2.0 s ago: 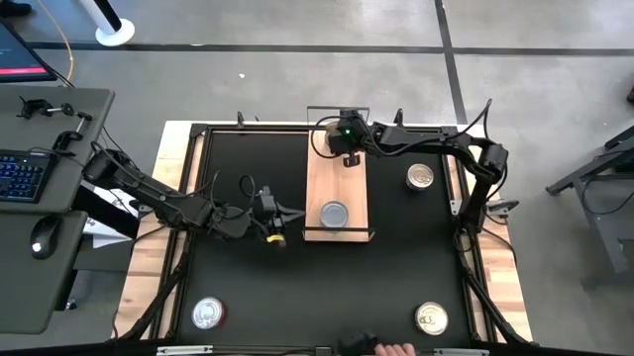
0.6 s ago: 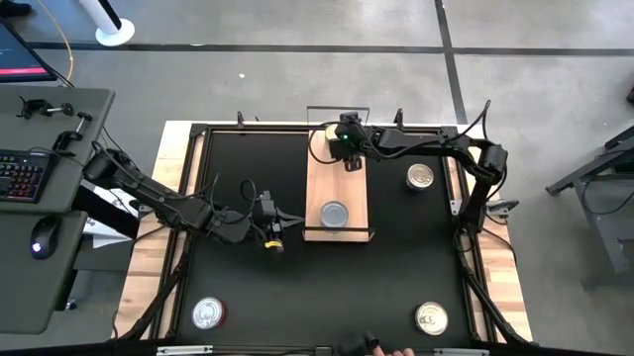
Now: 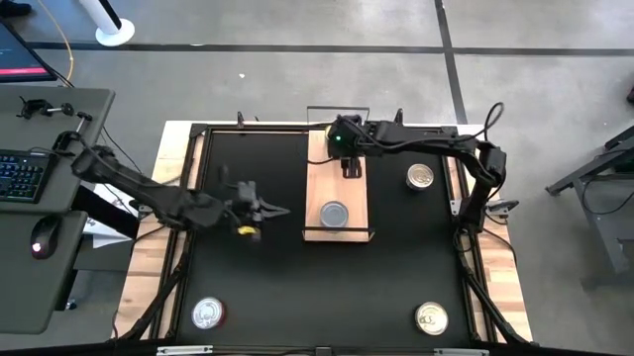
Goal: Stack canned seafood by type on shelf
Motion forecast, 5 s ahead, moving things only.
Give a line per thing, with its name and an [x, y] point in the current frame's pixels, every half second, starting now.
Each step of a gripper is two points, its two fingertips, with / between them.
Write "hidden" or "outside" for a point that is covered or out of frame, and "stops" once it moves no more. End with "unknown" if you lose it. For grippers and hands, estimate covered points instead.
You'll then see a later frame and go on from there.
gold-lidded can with pink and blue label: [431, 318] [431, 318] [431, 318] [431, 318] hidden [427, 316] [393, 303] [346, 292] [313, 289] stops
left gripper: [290, 211]/[290, 213] [272, 201]/[272, 203] [271, 208]/[271, 210] [269, 216]/[269, 218] [291, 255]/[291, 257] [299, 270]/[299, 272] [280, 276]/[280, 278] [271, 276]/[271, 278] [290, 276]/[290, 278] [304, 285]/[304, 287] [302, 287]/[302, 289]
right gripper: [340, 127]/[340, 161] [363, 144]/[361, 178] [379, 193]/[385, 224] [396, 241]/[410, 271] [412, 290]/[433, 316] [417, 304]/[436, 327] [385, 291]/[400, 315] [341, 279]/[351, 305] [318, 276]/[326, 305] [328, 274]/[334, 307] [320, 272]/[327, 302]

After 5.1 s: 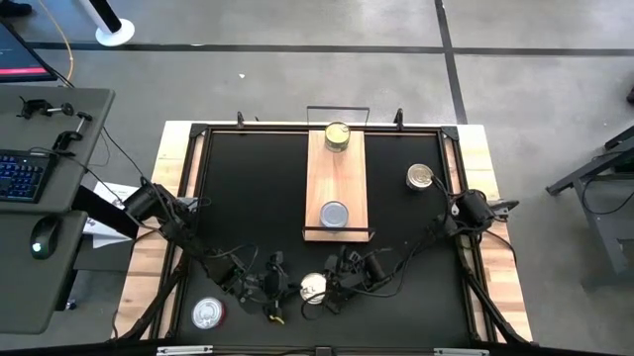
gold-lidded can with pink and blue label: [314, 288] [311, 292] [296, 302] [284, 308] [283, 309] [280, 299] [274, 282] [295, 210] hidden hidden [343, 166]
left gripper: [302, 287]/[302, 289] [304, 286]/[304, 288] [288, 293]/[288, 295] [259, 291]/[259, 293] [256, 299]/[256, 301] [255, 291]/[255, 293] [252, 270]/[252, 272] [261, 258]/[261, 260] [276, 248]/[276, 250] [283, 231]/[283, 233] [287, 216]/[287, 218]
right gripper: [319, 272]/[326, 302] [313, 277]/[320, 305] [295, 289]/[305, 313] [283, 295]/[294, 318] [280, 296]/[293, 319] [278, 286]/[289, 310] [274, 269]/[281, 295] [298, 197]/[298, 223] [354, 164]/[352, 191] [364, 156]/[362, 183] [345, 152]/[343, 180]

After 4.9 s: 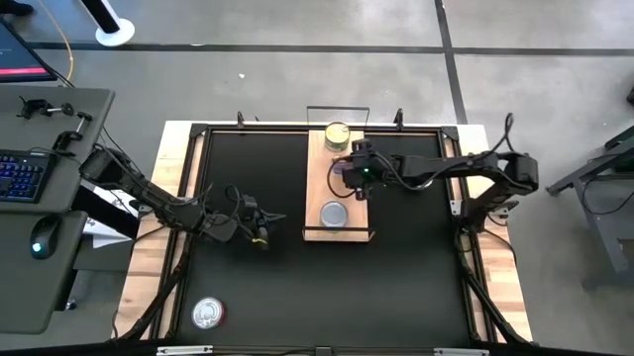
gold-lidded can with pink and blue label: [419, 177] [419, 177] [419, 177] [419, 177] [419, 177] [419, 177] hidden hidden hidden hidden [400, 265]
left gripper: [286, 215]/[286, 217] [288, 223]/[288, 225] [288, 224]/[288, 226] [288, 224]/[288, 226] [288, 225]/[288, 227] [289, 227]/[289, 229] [289, 227]/[289, 229] [290, 227]/[290, 229] [285, 242]/[285, 244] [280, 257]/[280, 259] [267, 281]/[266, 282]
right gripper: [346, 152]/[344, 180] [340, 153]/[338, 181] [339, 153]/[337, 181] [340, 152]/[338, 181] [343, 149]/[340, 181] [358, 150]/[355, 182] [387, 157]/[385, 186] [416, 163]/[415, 191] [412, 185]/[414, 212] [408, 207]/[414, 233] [399, 241]/[409, 266]

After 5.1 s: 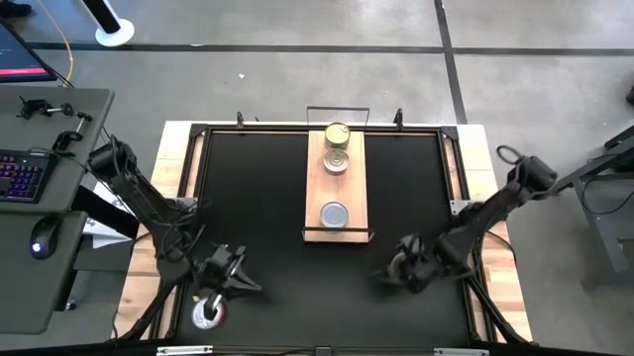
gold-lidded can with pink and blue label: [400, 265] [348, 295] [337, 291] [338, 291] [338, 291] [338, 291] [329, 286] [324, 278] [321, 266] [321, 254] [320, 252]
left gripper: [262, 288]/[261, 290] [294, 310]/[294, 311] [324, 303]/[324, 305] [326, 290]/[326, 292] [329, 284]/[330, 286] [329, 291]/[329, 293] [323, 288]/[323, 290] [303, 290]/[303, 292] [277, 270]/[277, 272] [274, 263]/[274, 265] [273, 264]/[273, 266]
right gripper: [395, 252]/[407, 277] [344, 282]/[355, 307] [354, 284]/[358, 314] [351, 285]/[355, 312] [338, 275]/[346, 306] [336, 277]/[345, 305] [329, 273]/[336, 300] [325, 264]/[329, 292] [322, 252]/[326, 280] [321, 242]/[324, 268] [319, 239]/[323, 266]

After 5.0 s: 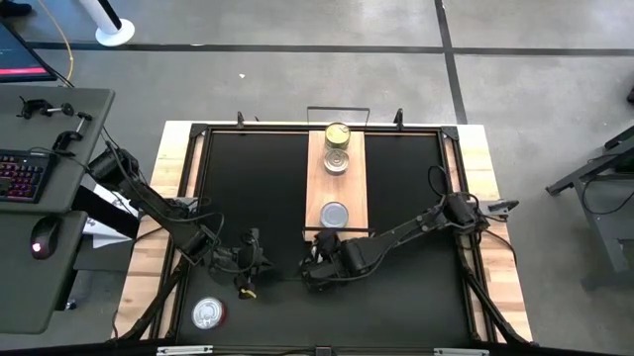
gold-lidded can with pink and blue label: [320, 252] [321, 253] [329, 261] [349, 282] [352, 218] [348, 170] [340, 155] stops
left gripper: [273, 264]/[273, 266] [272, 264]/[272, 266] [273, 264]/[273, 266] [276, 264]/[276, 266] [268, 263]/[268, 265] [273, 242]/[273, 244] [293, 197]/[293, 199] [301, 163]/[301, 165] [301, 165]/[301, 167] [301, 164]/[301, 166] [300, 160]/[300, 162]
right gripper: [319, 239]/[323, 266] [320, 240]/[324, 267] [328, 248]/[333, 275] [348, 268]/[355, 295] [352, 204]/[356, 231] [352, 162]/[354, 180] [345, 155]/[347, 159] [340, 150]/[342, 154] [334, 154]/[336, 158] stops

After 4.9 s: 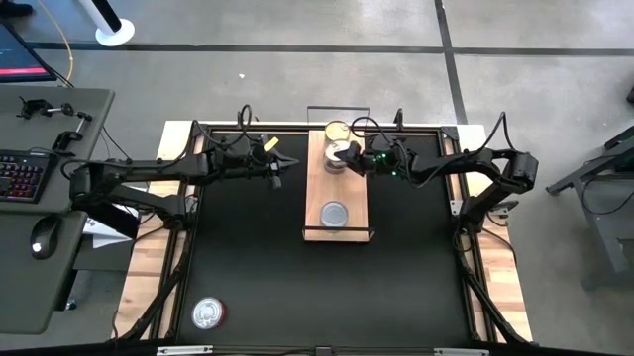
silver-lidded red can: [209, 313] [209, 313] [209, 313] [209, 313] [209, 313] [209, 313] [209, 313] [240, 315] [276, 307] [311, 295] [332, 289]
left gripper: [300, 160]/[300, 162] [299, 158]/[299, 160] [299, 157]/[299, 159] [276, 200]/[268, 205] [252, 243]/[237, 251] [229, 287]/[204, 299] [220, 301]/[196, 317] [244, 300]/[228, 326] [276, 291]/[266, 318] [307, 281]/[305, 307] [326, 275]/[328, 301]
right gripper: [333, 153]/[335, 156] [328, 150]/[330, 154] [326, 159]/[328, 163] [337, 166]/[339, 170] [349, 173]/[351, 177] [363, 186]/[365, 190] [376, 227]/[379, 232] [393, 269]/[397, 275] [381, 278]/[384, 287] [361, 279]/[363, 291] [349, 280]/[351, 294]

